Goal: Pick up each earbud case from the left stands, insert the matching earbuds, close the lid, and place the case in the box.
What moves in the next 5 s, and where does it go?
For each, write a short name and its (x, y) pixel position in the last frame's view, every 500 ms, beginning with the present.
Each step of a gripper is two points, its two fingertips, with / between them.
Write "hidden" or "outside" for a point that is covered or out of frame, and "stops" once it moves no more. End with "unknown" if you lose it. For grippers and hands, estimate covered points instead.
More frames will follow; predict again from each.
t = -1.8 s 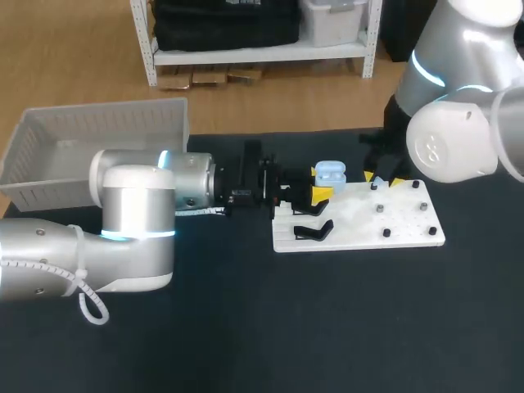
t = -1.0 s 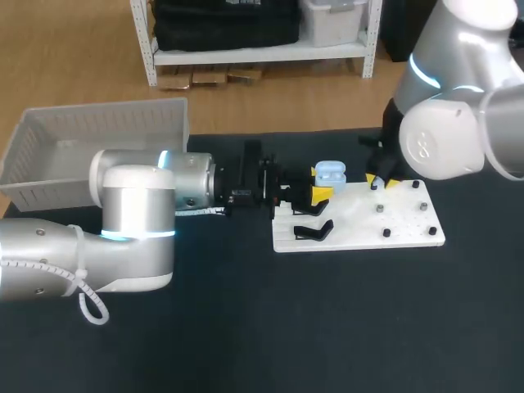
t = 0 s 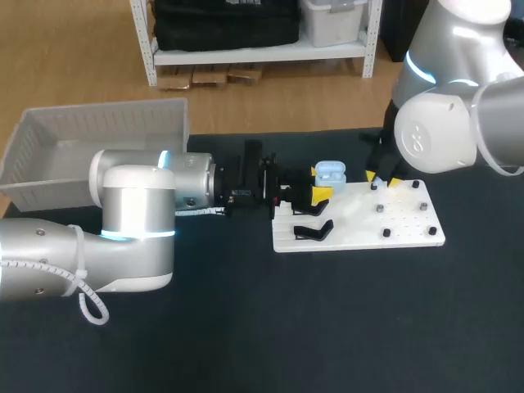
light blue earbud: (379, 182) (379, 182) (379, 182) (379, 182) (379, 182) (379, 182) (386, 167) (397, 138) (382, 131) (359, 147) (336, 162)
robot's right gripper: (373, 182)/(388, 186) (375, 185)/(388, 188) (373, 186)/(385, 190) (372, 185)/(384, 189) (374, 184)/(386, 188) (376, 186)/(384, 188) (384, 170)/(392, 173) (394, 141)/(404, 142) (380, 135)/(390, 136) (363, 140)/(373, 140) (331, 169)/(341, 167)

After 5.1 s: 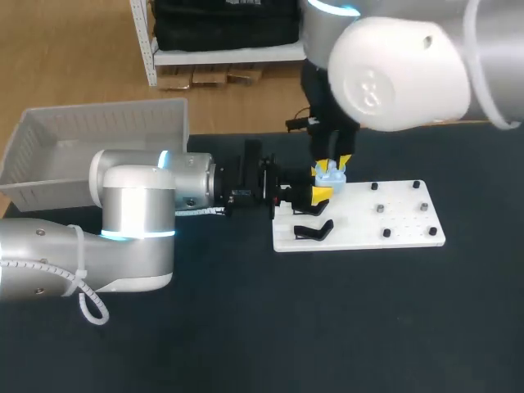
light blue earbud: (332, 165) (329, 165) (327, 165) (326, 167) (325, 169) (325, 169) (324, 170) (324, 170) (325, 171) stops
robot's right gripper: (328, 170)/(337, 168) (321, 170)/(330, 168) (323, 170)/(332, 168) (323, 172)/(332, 170) (322, 172)/(331, 170) (322, 174)/(331, 172) (321, 175)/(330, 173) (321, 174)/(330, 172) (321, 175)/(330, 173) (320, 177)/(329, 174) (310, 174)/(335, 168)

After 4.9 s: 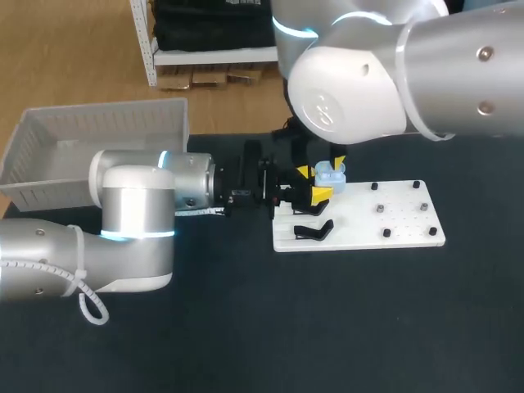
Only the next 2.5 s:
light blue earbud case: (330, 178) (330, 178) (330, 178) (325, 175) (302, 161) (279, 147)
robot's left gripper: (330, 181)/(331, 190) (330, 181)/(331, 190) (330, 181)/(331, 190) (331, 181)/(331, 190) (331, 181)/(331, 190) (290, 150)/(291, 160)
robot's right gripper: (310, 175)/(334, 169) (315, 162)/(351, 159) (337, 153)/(388, 158) (338, 168)/(390, 171) (339, 152)/(391, 157) (355, 142)/(408, 152)

